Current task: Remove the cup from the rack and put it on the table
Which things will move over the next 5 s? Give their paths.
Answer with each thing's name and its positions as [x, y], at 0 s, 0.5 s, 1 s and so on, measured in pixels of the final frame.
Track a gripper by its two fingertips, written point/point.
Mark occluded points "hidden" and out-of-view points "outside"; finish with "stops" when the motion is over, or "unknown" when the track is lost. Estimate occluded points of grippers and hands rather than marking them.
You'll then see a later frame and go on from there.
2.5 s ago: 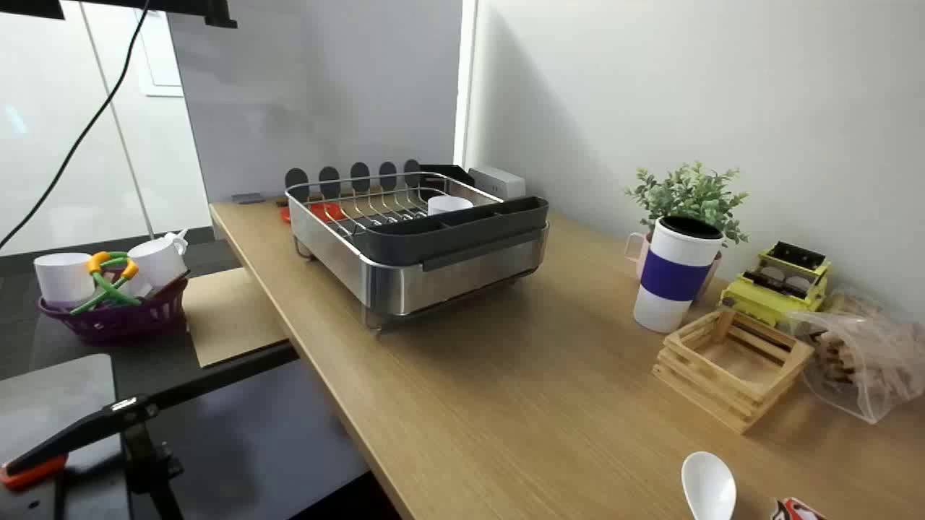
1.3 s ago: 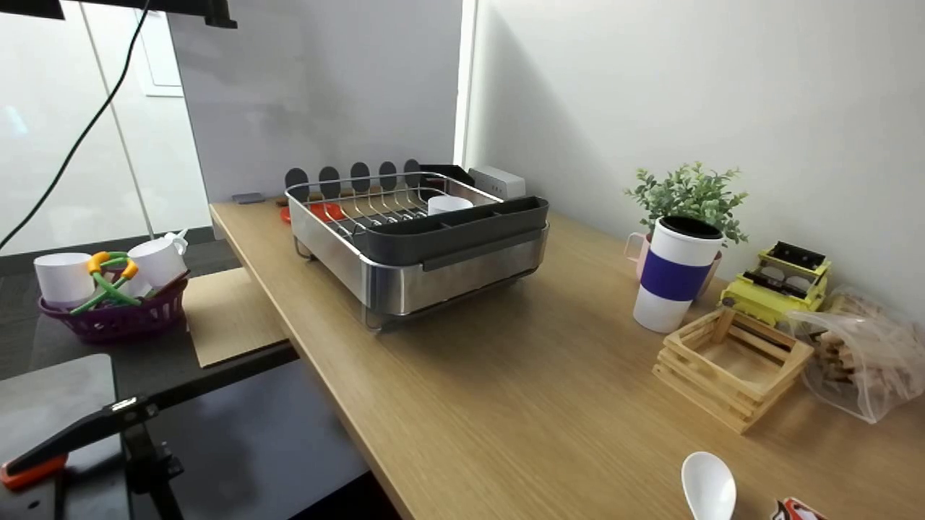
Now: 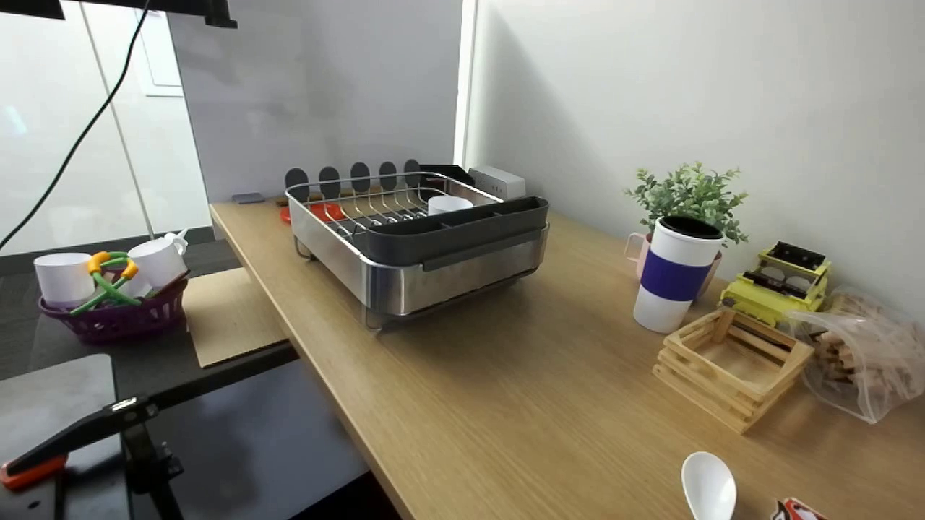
gripper: outside outside outside outside outside outside outside outside [539, 11]/[488, 13] [531, 39]/[482, 38] [515, 68]/[469, 65]

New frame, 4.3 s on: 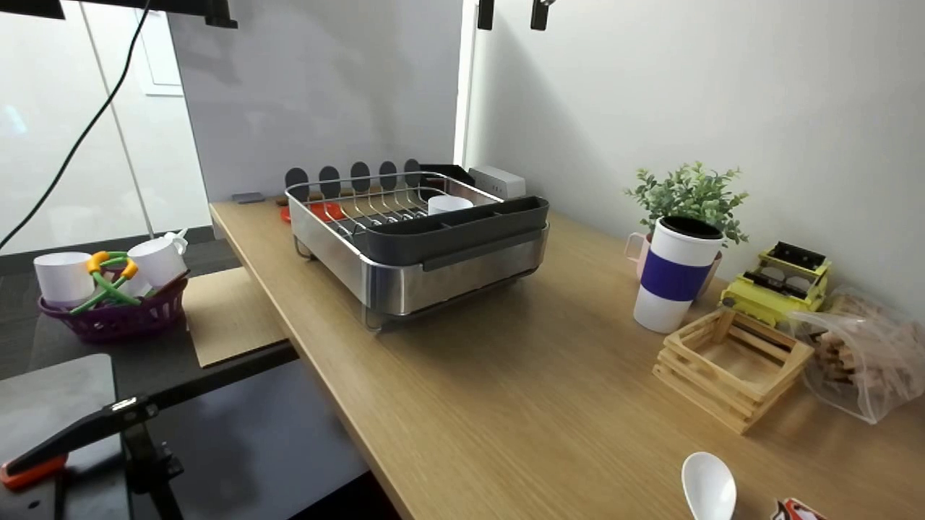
gripper: [538, 30]/[488, 30] [516, 59]/[469, 57] [518, 85]/[473, 80] [509, 100]/[465, 93] [503, 104]/[460, 97] [518, 114]/[476, 106] [517, 138]/[479, 128] [495, 140]/[463, 128] [487, 150]/[460, 136] [485, 159]/[459, 147] [511, 154]/[475, 148]

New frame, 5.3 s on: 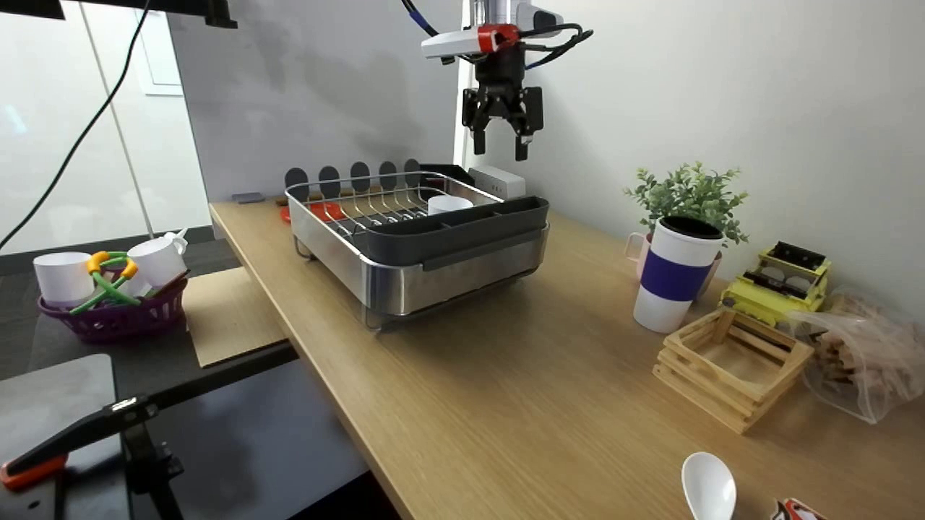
gripper: [520, 159]/[481, 154] [520, 162]/[481, 157] [513, 164]/[476, 156] [501, 176]/[466, 166] [496, 186]/[461, 175] [493, 192]/[459, 181] [492, 201]/[457, 189] [492, 207]/[458, 195] [493, 221]/[461, 209] [481, 224]/[467, 219] [474, 222]/[470, 221]

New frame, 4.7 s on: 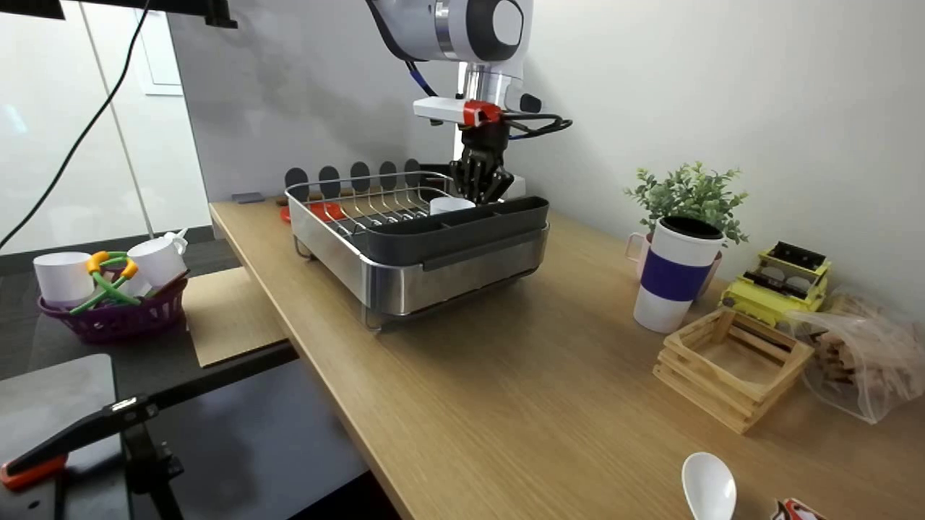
white cup: [452, 224] [449, 222] [445, 214] [444, 196] [442, 179] [438, 162] [434, 147] [432, 142] [433, 139] [433, 133] [444, 113]
gripper: [476, 223]/[471, 221] [471, 220]/[468, 219] [468, 210]/[464, 209] [469, 194]/[466, 193] [467, 173]/[464, 173] [463, 154]/[459, 154] [461, 139]/[458, 138] [460, 135]/[456, 135] [459, 136]/[456, 136] [461, 128]/[458, 127] [472, 105]/[468, 105]

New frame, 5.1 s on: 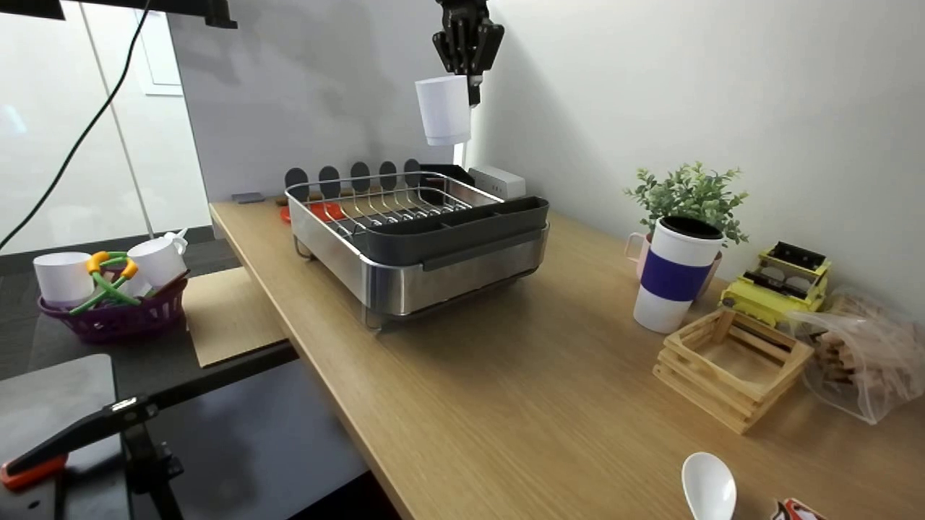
white cup: [445, 110] [465, 98] [484, 94] [502, 92] [529, 95] [548, 103] [549, 104] [553, 104] [584, 109] [615, 133] [630, 150]
gripper: [474, 103]/[470, 102] [496, 89]/[492, 89] [516, 82]/[512, 82] [534, 85]/[531, 84] [566, 88]/[562, 87] [587, 98]/[583, 97] [587, 99]/[584, 97] [591, 99]/[587, 97] [629, 107]/[626, 104] [658, 138]/[656, 135] [676, 164]/[673, 162]

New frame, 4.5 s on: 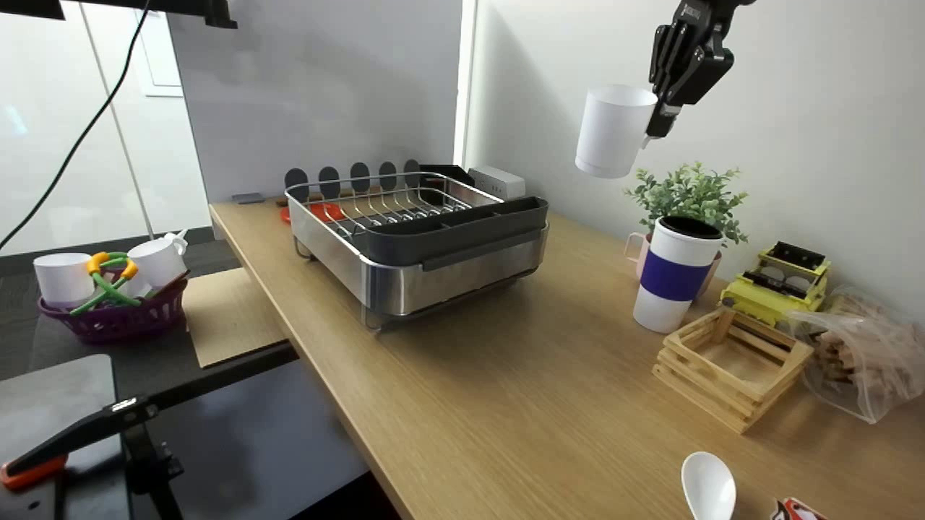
white cup: [614, 131] [629, 149] [644, 166] [649, 179] [644, 208] [643, 250] [633, 276] [628, 308] [642, 337] [657, 349] [650, 349]
gripper: [658, 136]/[655, 133] [674, 163]/[670, 160] [699, 176]/[694, 173] [697, 177]/[693, 174] [689, 209]/[685, 206] [687, 260]/[683, 257] [676, 285]/[672, 282] [666, 318]/[662, 315] [682, 347]/[676, 344] [695, 354]/[688, 350] [677, 339]/[671, 335]

